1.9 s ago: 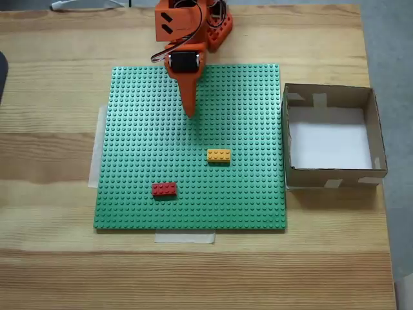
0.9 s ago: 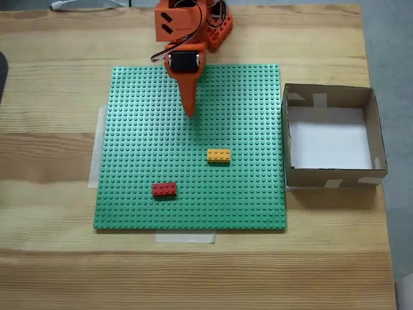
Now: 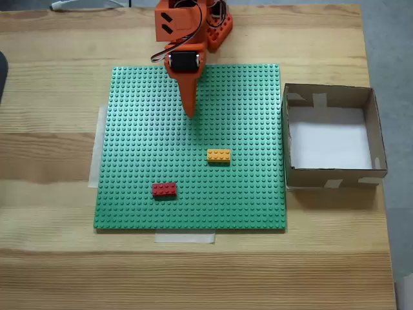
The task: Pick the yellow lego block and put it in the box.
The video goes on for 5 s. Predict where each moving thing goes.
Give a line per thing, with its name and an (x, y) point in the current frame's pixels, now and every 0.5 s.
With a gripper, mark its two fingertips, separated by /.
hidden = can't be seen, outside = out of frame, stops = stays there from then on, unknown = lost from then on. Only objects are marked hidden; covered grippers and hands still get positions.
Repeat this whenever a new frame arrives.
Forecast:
orange robot gripper: (190, 116)/(190, 113) (190, 116)/(190, 113) (190, 116)/(190, 113) (190, 116)/(190, 113) (190, 116)/(190, 113) (190, 116)/(190, 113) (190, 116)/(190, 113) (189, 115)/(189, 111) (184, 109)/(184, 106) (190, 110)/(190, 106) (199, 127)/(198, 111)

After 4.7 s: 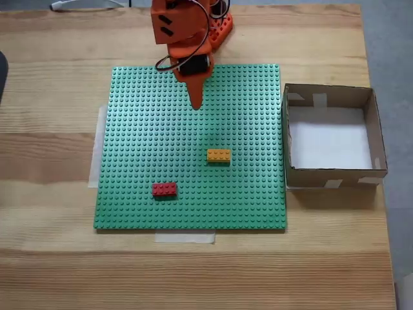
orange robot gripper: (196, 109)/(196, 105) (201, 138)/(199, 115) (200, 149)/(198, 121) (205, 164)/(203, 134) (208, 168)/(206, 138) (217, 172)/(213, 141) (218, 175)/(214, 145) (218, 179)/(214, 148) (219, 180)/(216, 149) (221, 178)/(217, 148) (223, 176)/(219, 147)

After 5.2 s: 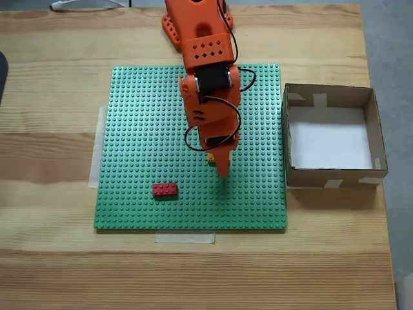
yellow lego block: (219, 156) (218, 152) (218, 148) (215, 150) (211, 147) (208, 137) (218, 122) (250, 100) (283, 88) (316, 114) (337, 128)
orange robot gripper: (223, 176)/(219, 147) (220, 166)/(218, 145) (217, 156)/(216, 144) (213, 158)/(213, 146) (209, 155)/(209, 143) (206, 144)/(205, 133) (218, 128)/(216, 118) (255, 105)/(248, 96) (292, 91)/(280, 83) (327, 117)/(313, 110) (347, 133)/(332, 125)

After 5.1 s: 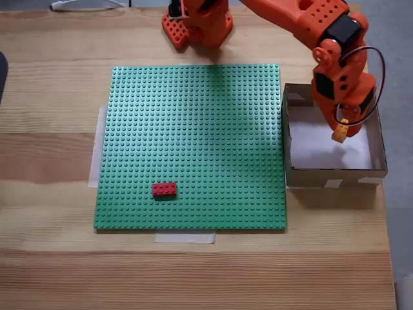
yellow lego block: (341, 130) (342, 139) (343, 146) stops
orange robot gripper: (350, 136)/(336, 128) (351, 145)/(334, 135) (352, 146)/(335, 136) (303, 127)/(293, 121) (223, 118)/(221, 115) (184, 111)/(185, 108) (183, 116)/(184, 113) (187, 117)/(187, 114) stops

